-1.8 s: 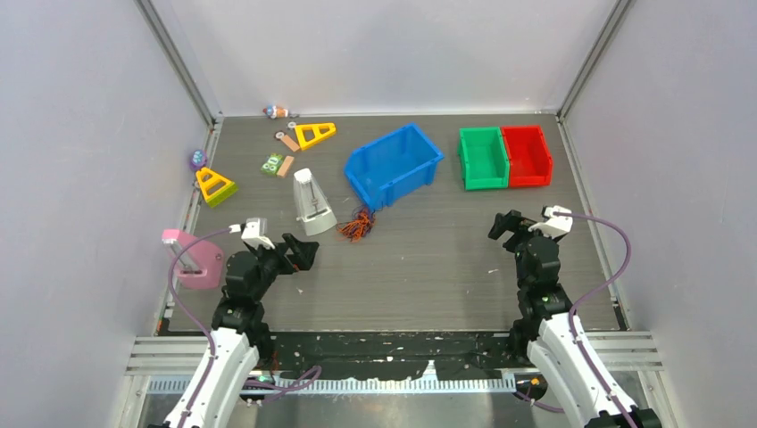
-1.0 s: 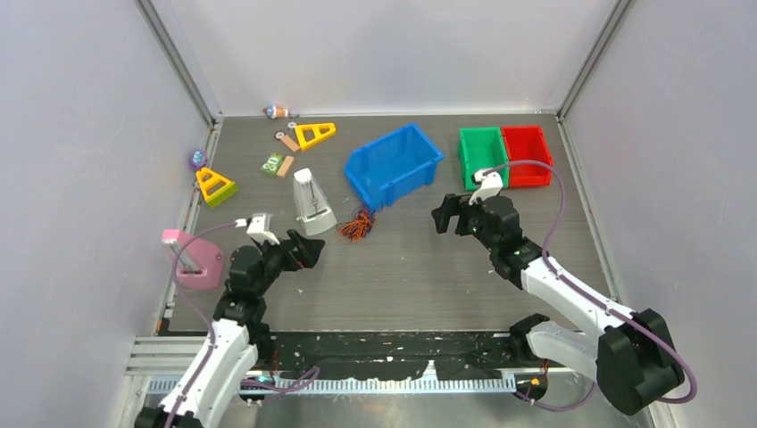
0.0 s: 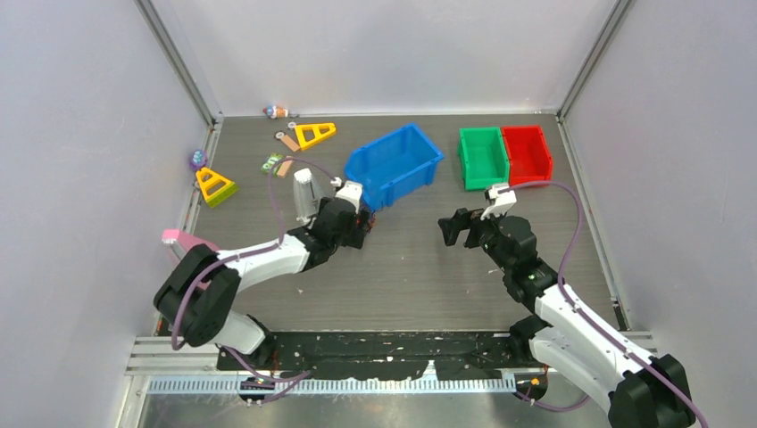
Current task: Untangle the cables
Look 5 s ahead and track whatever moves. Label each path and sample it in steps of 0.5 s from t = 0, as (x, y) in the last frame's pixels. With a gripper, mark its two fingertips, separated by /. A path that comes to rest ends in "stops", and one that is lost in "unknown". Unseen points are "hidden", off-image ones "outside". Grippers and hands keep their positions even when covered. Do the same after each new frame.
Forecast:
orange cable: (365, 222) (366, 235) (368, 245) (377, 248) (400, 251) (425, 242) (470, 235) (444, 240) (420, 245) (399, 250) (417, 241)
purple cable: (367, 220) (367, 231) (370, 240) (382, 241) (409, 244) (436, 234) (477, 233) (452, 234) (430, 235) (410, 235) (434, 232)
black cable: (365, 221) (366, 233) (369, 242) (381, 244) (406, 247) (431, 237) (471, 233) (448, 235) (427, 238) (408, 240) (427, 235)
robot's left gripper: (336, 223)/(360, 230) (358, 236)/(358, 236) (352, 236)/(370, 244) (374, 253)/(375, 254) (395, 256)/(396, 257) (361, 225)/(362, 225) (342, 232)/(343, 232) (370, 242)/(384, 254) (395, 255)/(397, 257) (396, 254)/(396, 255) (393, 243)/(393, 244)
robot's right gripper: (440, 221)/(470, 215) (438, 232)/(468, 225) (435, 238)/(463, 231) (422, 252)/(444, 245) (394, 264)/(404, 257) (447, 233)/(450, 233) (468, 245)/(471, 245) (417, 252)/(420, 251) (401, 260)/(404, 258) (402, 254)/(408, 249) (417, 243)/(419, 242)

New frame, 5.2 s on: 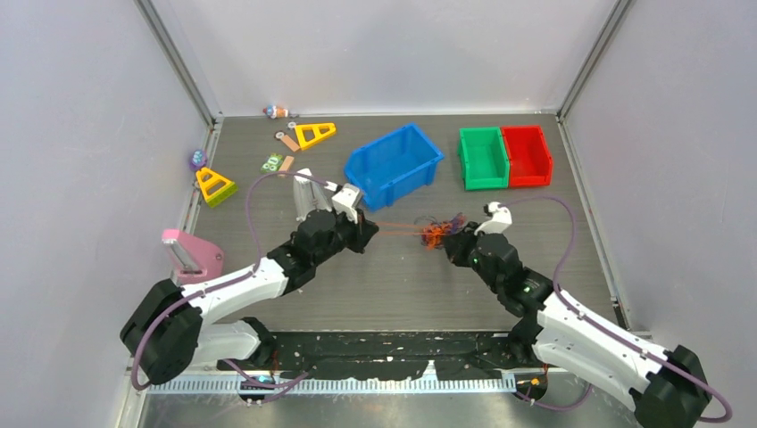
orange cable: (428, 235) (424, 243) (385, 250) (393, 259) (387, 259) (380, 260) stops
purple cable: (447, 229) (449, 236) (421, 243) (417, 244) (413, 243) (408, 242) (404, 242) (403, 248) (399, 250) (394, 249) (390, 249)
black cable: (438, 232) (440, 241) (419, 245) (415, 247) (414, 244) (413, 242) (410, 242) (404, 254) (403, 260) (409, 263) (416, 266)
robot's left gripper: (375, 225)/(375, 226) (347, 229)/(347, 229) (353, 239)/(355, 240) (366, 227)/(387, 241) (401, 235)/(416, 248) (405, 250)/(405, 251) (388, 249)/(388, 250) (397, 252)/(397, 253) (388, 249)/(389, 250) (372, 241)/(373, 241) (377, 246)/(378, 247)
robot's right gripper: (446, 238)/(449, 238) (450, 246)/(453, 246) (434, 254)/(457, 251) (437, 232)/(460, 234) (432, 237)/(433, 237) (444, 235)/(445, 236) (466, 227)/(493, 233) (412, 249)/(429, 241) (431, 235)/(432, 235) (489, 239)/(493, 240) (413, 237)/(440, 226)

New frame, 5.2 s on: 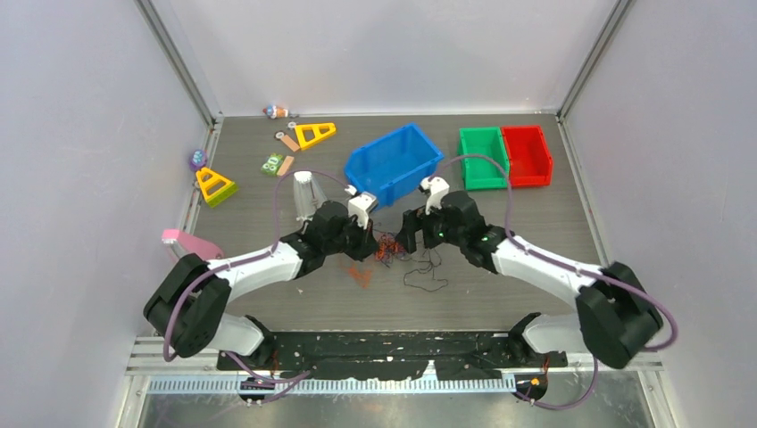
orange cable: (375, 259) (379, 253) (396, 245) (417, 236) (413, 241) (402, 247) (388, 237) (381, 244) (386, 242) (395, 232) (404, 222)
purple cable: (388, 248) (394, 235) (411, 232) (431, 233) (424, 240) (412, 244) (404, 242) (393, 253) (396, 253) (406, 247) (415, 241)
black cable: (419, 267) (419, 262) (426, 259) (435, 255) (431, 259) (426, 262) (410, 253) (398, 257) (401, 254) (409, 245) (418, 235)
robot's left gripper: (378, 246)/(379, 246) (376, 241)/(377, 242) (334, 228)/(334, 229) (350, 231)/(371, 243) (382, 241)/(399, 263) (399, 246)/(399, 246) (372, 228)/(373, 228) (381, 241)/(381, 242) (387, 246)/(388, 246) (386, 240)/(389, 242) (356, 228)/(378, 244)
robot's right gripper: (397, 239)/(421, 227) (404, 238)/(405, 238) (520, 231)/(521, 232) (467, 222)/(468, 222) (423, 232)/(424, 232) (424, 226)/(425, 225) (485, 216)/(517, 225) (429, 235)/(456, 226) (399, 247)/(423, 232) (403, 226)/(405, 225) (418, 212)/(420, 211)

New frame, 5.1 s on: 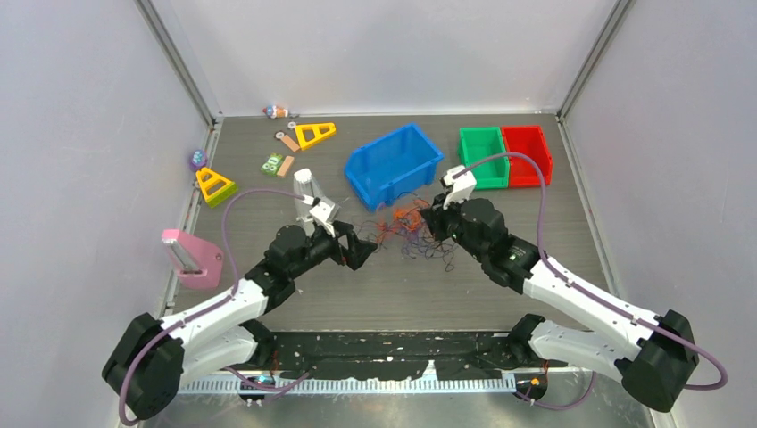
orange cable: (405, 221) (435, 224) (426, 221) (418, 212) (433, 217) (440, 230) (427, 240) (419, 244) (422, 244) (424, 243) (416, 233)
purple cable: (416, 240) (442, 245) (429, 245) (418, 241) (413, 236) (395, 242) (392, 250) (390, 257) stops
black cable: (419, 234) (431, 231) (426, 235) (419, 243) (430, 238) (436, 237) (427, 244) (423, 247) (424, 249) (429, 249) (434, 245)
robot's left gripper: (353, 227)/(376, 243) (343, 226)/(372, 239) (369, 243)/(393, 242) (403, 233)/(422, 228) (394, 225)/(394, 225) (335, 229)/(336, 229) (336, 247)/(354, 250) (367, 233)/(395, 248) (394, 235)/(416, 252) (420, 236)/(421, 237) (382, 219)/(383, 220)
robot's right gripper: (424, 211)/(425, 210) (447, 222)/(449, 222) (437, 216)/(438, 217) (425, 216)/(427, 217) (459, 216)/(460, 217) (506, 227)/(507, 228) (457, 238)/(458, 238) (443, 239)/(444, 238) (444, 241)/(446, 241) (443, 237)/(444, 237) (495, 235)/(496, 236)

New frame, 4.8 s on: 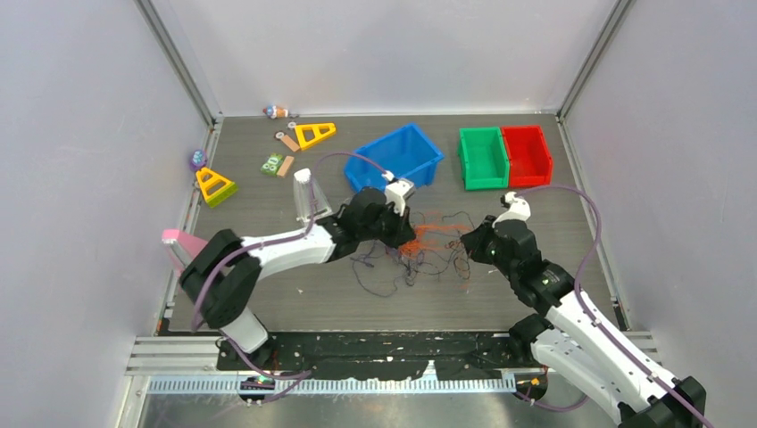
orange cable: (425, 240) (405, 225) (366, 242) (352, 248) (350, 251) (340, 254) (320, 254) (320, 257) (322, 263) stops
purple cable: (389, 265) (387, 254) (356, 263) (343, 273) (344, 275) (337, 274) (321, 268) (323, 269) (324, 272) stops
black cable: (434, 248) (434, 241) (373, 248) (368, 256) (366, 257) (383, 250) (429, 230) (440, 224) (432, 222) (437, 217) (449, 213)
robot's left gripper: (412, 233)/(413, 233) (369, 217)/(370, 217) (327, 229)/(328, 229) (324, 237)/(325, 238) (321, 244)/(322, 244) (314, 248)/(315, 248) (277, 249)/(278, 248) (286, 253)/(288, 253) (324, 235)/(355, 248) (396, 217)/(416, 240) (360, 227)/(360, 227)
robot's right gripper: (466, 237)/(468, 238) (490, 232)/(491, 233) (451, 239)/(483, 241) (425, 260)/(450, 253) (387, 249)/(414, 240) (397, 238)/(398, 237) (505, 211)/(507, 212) (511, 207)/(512, 207) (479, 203)/(481, 203) (470, 199)/(472, 199) (534, 204)/(536, 205)

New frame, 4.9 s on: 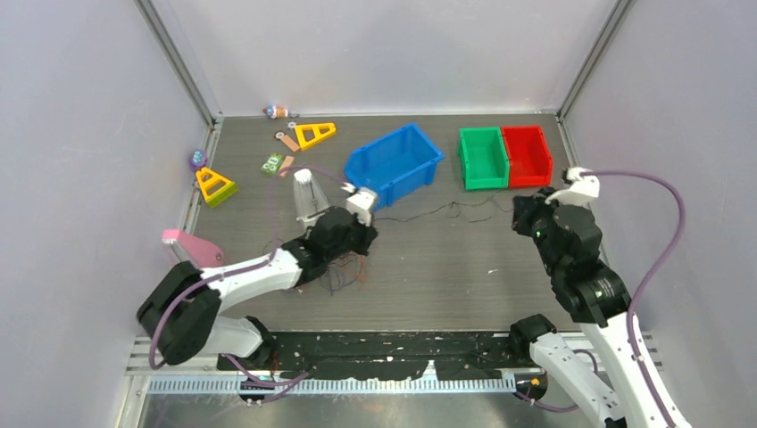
black cable: (448, 213) (452, 214) (415, 214) (408, 222) (409, 230) (408, 229) (396, 180) (390, 158) (399, 163) stops
robot's left gripper: (377, 231)/(378, 231) (349, 225)/(349, 225) (325, 212)/(326, 212) (373, 188)/(374, 188) (397, 199)/(398, 200) (373, 217)/(374, 217) (369, 154)/(370, 154) (383, 130)/(386, 130) (363, 139)/(392, 142) (326, 146)/(359, 146) (306, 209)/(337, 210)
robot's right gripper: (516, 198)/(518, 198) (532, 208)/(533, 208) (538, 219)/(539, 220) (452, 214)/(453, 213) (440, 222)/(441, 221) (442, 220)/(443, 220) (422, 159)/(423, 159) (395, 129)/(402, 128) (398, 133)/(421, 134) (391, 131)/(413, 128) (375, 150)/(395, 148)

